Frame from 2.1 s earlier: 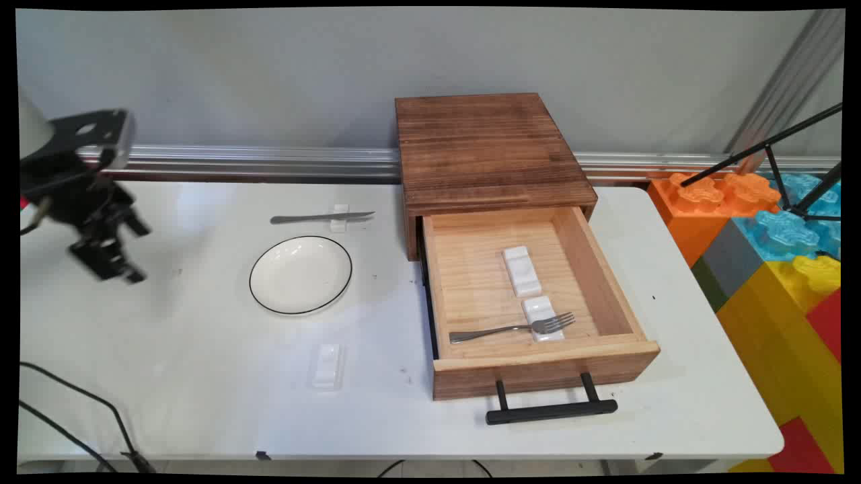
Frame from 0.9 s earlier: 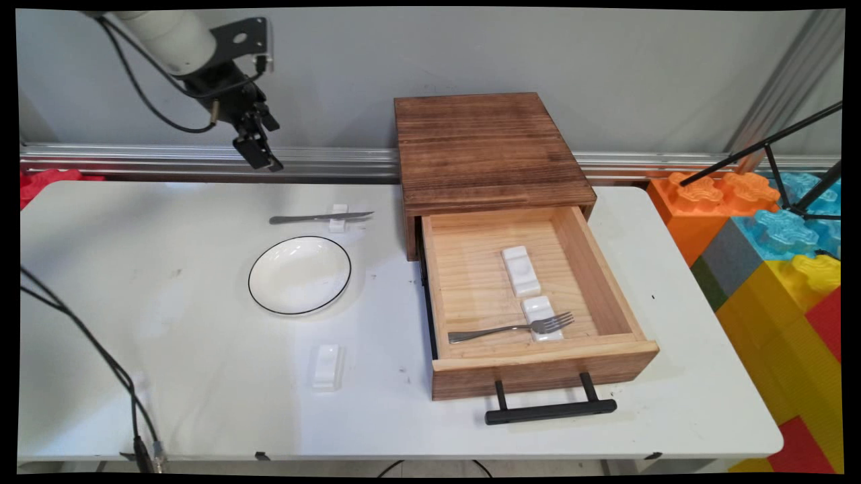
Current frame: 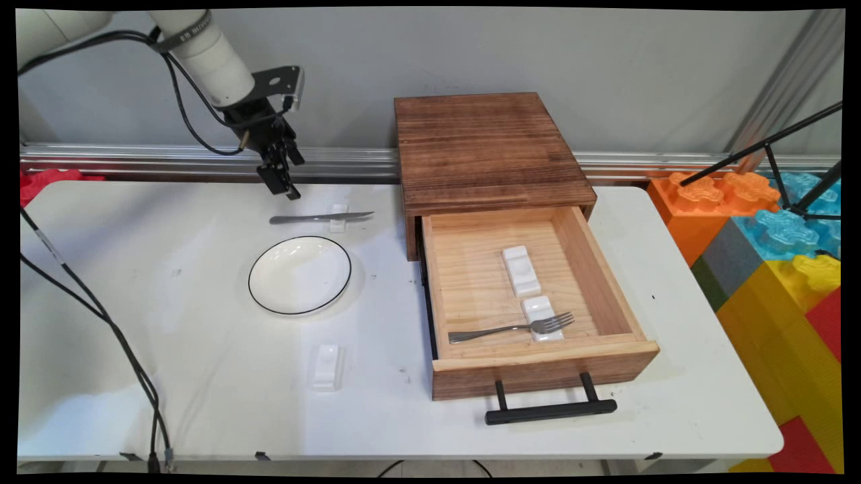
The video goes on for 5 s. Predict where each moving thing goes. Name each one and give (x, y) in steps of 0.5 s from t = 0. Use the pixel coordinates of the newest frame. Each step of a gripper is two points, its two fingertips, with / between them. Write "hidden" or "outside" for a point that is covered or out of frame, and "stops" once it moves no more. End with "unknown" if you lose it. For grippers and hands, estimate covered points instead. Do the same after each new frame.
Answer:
silver table knife: (321, 216) (321, 216) (321, 216) (321, 216) (321, 217) (319, 219) (318, 221) (317, 209) (312, 199) (304, 180) (302, 163)
black robot gripper: (296, 198)/(301, 161) (303, 210)/(307, 175) (307, 217)/(312, 183) (310, 223)/(316, 191) (312, 226)/(318, 200) (313, 225)/(317, 211) (315, 223)/(318, 216) (314, 212)/(317, 205) (308, 203)/(311, 196) (302, 183)/(304, 176) (301, 166)/(303, 159)

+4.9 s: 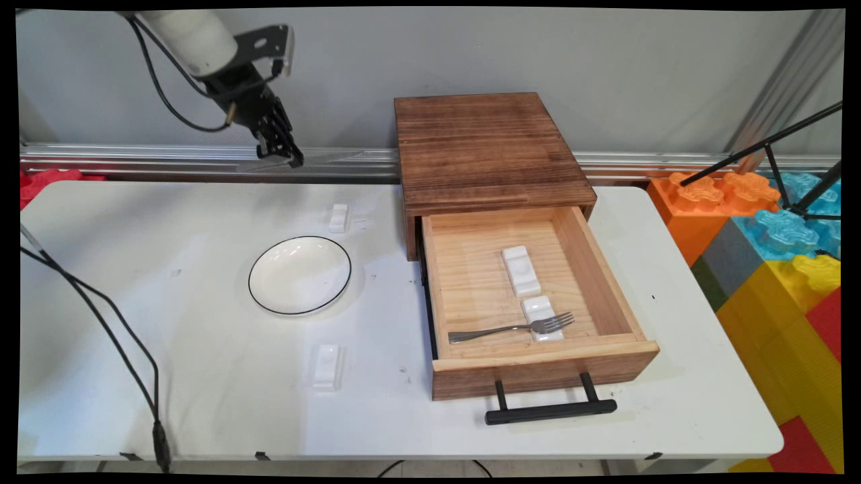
silver table knife: (297, 163) (334, 164) (372, 165) (410, 168) (460, 193) (494, 213) (508, 229) (517, 243) (513, 254) (510, 259) (506, 267)
black robot gripper: (296, 165)/(299, 159) (332, 168)/(334, 160) (368, 170)/(370, 162) (406, 174)/(407, 166) (457, 199)/(457, 190) (491, 220)/(491, 210) (507, 236)/(506, 226) (515, 249)/(514, 240) (510, 259)/(509, 251) (507, 266)/(506, 257) (505, 277)/(502, 253)

